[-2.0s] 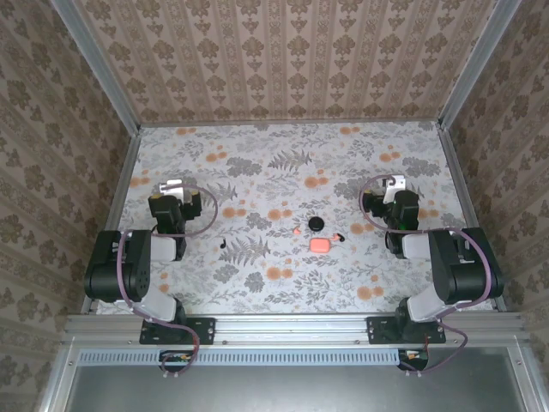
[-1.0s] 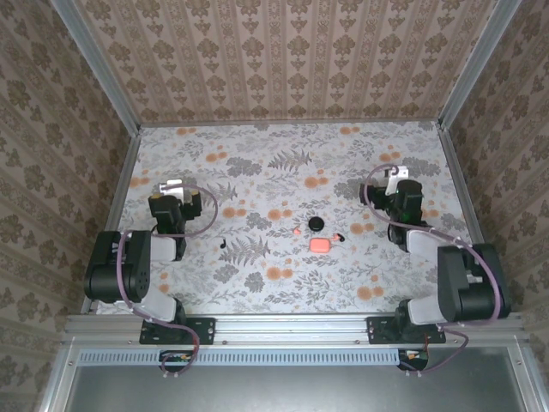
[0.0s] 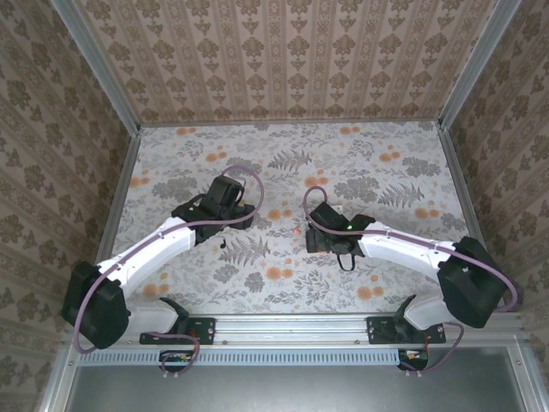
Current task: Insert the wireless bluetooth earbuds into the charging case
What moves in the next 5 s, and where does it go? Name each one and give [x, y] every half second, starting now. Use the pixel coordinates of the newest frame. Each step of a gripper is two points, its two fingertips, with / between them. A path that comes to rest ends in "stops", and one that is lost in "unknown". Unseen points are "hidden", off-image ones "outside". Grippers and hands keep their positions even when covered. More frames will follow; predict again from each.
pink charging case: [320, 245] [320, 245] [320, 245] [320, 245] [320, 245] hidden hidden hidden [293, 214] [288, 214] [286, 214]
robot's left gripper: [225, 206]/[247, 211] [226, 206]/[249, 211] [227, 206]/[250, 212] [229, 205]/[251, 211] [231, 209]/[253, 215] [240, 210]/[259, 215] [244, 208]/[262, 215] [249, 213]/[263, 223] [273, 220]/[283, 236] [277, 216]/[287, 230] [281, 212]/[290, 223]
robot's right gripper: [314, 241]/[341, 239] [312, 241]/[337, 240] [309, 244]/[333, 243] [309, 246]/[329, 245] [309, 245]/[328, 245] [311, 246]/[328, 246] [303, 231]/[318, 233] [295, 219]/[308, 220] [285, 213]/[295, 215] [283, 214]/[291, 215] [280, 215]/[288, 216]

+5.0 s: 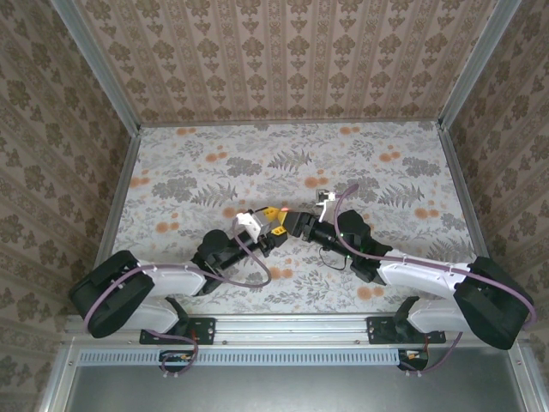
pink charging case: [286, 214] [286, 213] [280, 207] [283, 216] [287, 225] [290, 231] [292, 229] [293, 225] [294, 213] [296, 223] [289, 233]
robot's left gripper: [281, 212]/[290, 223] [284, 214]/[289, 220] [278, 209]/[282, 213] [279, 221]/[281, 225] [285, 231]/[285, 236] [287, 234]/[287, 239] [287, 233]/[287, 244] [283, 214]/[288, 236] [277, 212]/[283, 231] [280, 222]/[283, 242] [283, 227]/[284, 244]
robot's right gripper: [280, 215]/[288, 216] [280, 213]/[288, 214] [283, 216]/[296, 213] [305, 215]/[314, 199] [301, 237]/[299, 215] [294, 243]/[291, 228] [294, 239]/[292, 234] [298, 227]/[298, 222] [298, 216]/[299, 211] [297, 228]/[297, 222] [293, 237]/[293, 231]

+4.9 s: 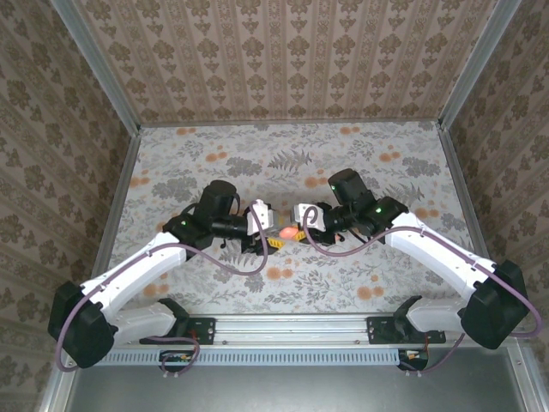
pink charging case: [290, 233] [287, 232] [290, 230] [292, 227] [290, 226] [287, 227] [287, 227] [288, 224] [289, 222] [283, 211] [276, 203]
robot's left gripper: [283, 225]/[284, 244] [284, 229]/[284, 241] [284, 227]/[285, 234] [287, 226]/[287, 232] [287, 222]/[287, 233] [287, 222]/[287, 236] [287, 228]/[287, 235] [286, 227]/[286, 233] [287, 227]/[287, 233] [281, 215]/[283, 220] [275, 207]/[278, 211]
robot's right gripper: [294, 236]/[294, 230] [291, 236]/[291, 230] [296, 233]/[295, 219] [300, 236]/[298, 219] [297, 228]/[297, 225] [294, 231]/[293, 227] [294, 234]/[293, 223] [297, 227]/[297, 213] [300, 213]/[301, 199] [308, 199]/[315, 186] [316, 199]/[327, 193]

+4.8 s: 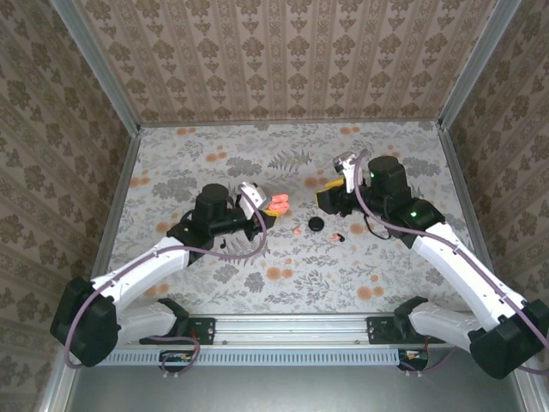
pink charging case: [279, 205] [269, 198] [262, 204] [258, 205] [253, 205] [249, 205] [245, 205] [243, 204] stops
robot's left gripper: [276, 208]/[279, 213] [268, 201]/[271, 205] [261, 208]/[264, 212] [261, 208]/[264, 211] [252, 210]/[256, 213] [248, 210]/[252, 213] [244, 209]/[248, 212] [240, 207]/[244, 210] stops
robot's right gripper: [316, 194]/[326, 187] [318, 203]/[332, 201] [327, 218]/[342, 218] [326, 217]/[342, 217] [315, 220]/[330, 219] [302, 226]/[316, 225] [290, 225]/[302, 224] [281, 225]/[294, 224] [288, 232]/[302, 231] [294, 235]/[307, 233] [293, 228]/[304, 224]

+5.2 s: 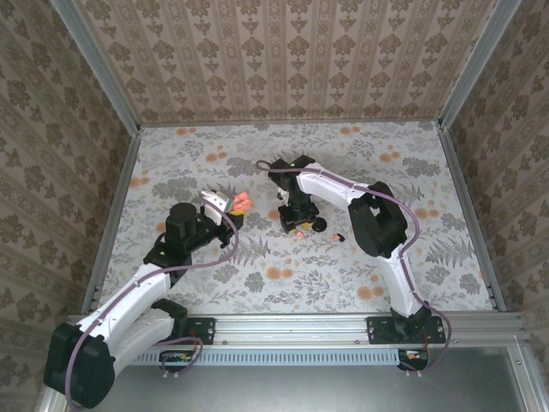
pink charging case: [240, 203] [240, 203] [237, 201] [238, 202] [244, 210] [258, 211] [274, 206] [278, 204] stops
robot's left gripper: [240, 208]/[244, 211] [239, 208]/[243, 211] [236, 205]/[240, 208] [236, 206]/[240, 208] [245, 214]/[248, 217] [260, 216]/[263, 219] [274, 210]/[277, 214] [280, 208]/[282, 212] stops
robot's right gripper: [293, 232]/[304, 228] [294, 234]/[304, 230] [294, 236]/[304, 232] [297, 235]/[304, 232] [301, 231]/[307, 228] [301, 219]/[308, 218] [296, 202]/[301, 200] [281, 197]/[286, 193] [273, 203]/[277, 199] [270, 204]/[274, 201] [267, 208]/[276, 200]

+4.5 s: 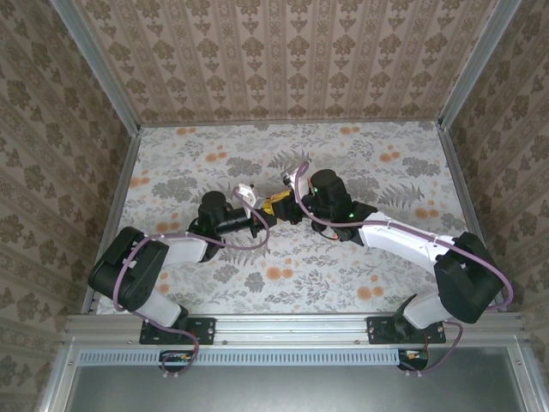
robot's left gripper: [281, 207]/[283, 211] [281, 207]/[283, 211] [278, 202]/[281, 207] [271, 198]/[274, 203] [268, 201]/[271, 206] [267, 202]/[270, 206] [271, 203]/[274, 207] stops
robot's right gripper: [270, 204]/[274, 200] [267, 208]/[276, 200] [270, 202]/[281, 195] [277, 199]/[287, 201] [268, 201]/[277, 205] [268, 201]/[276, 204] [282, 199]/[290, 202] [274, 197]/[281, 201] [267, 201]/[274, 204] [264, 202]/[271, 205] [263, 205]/[270, 207]

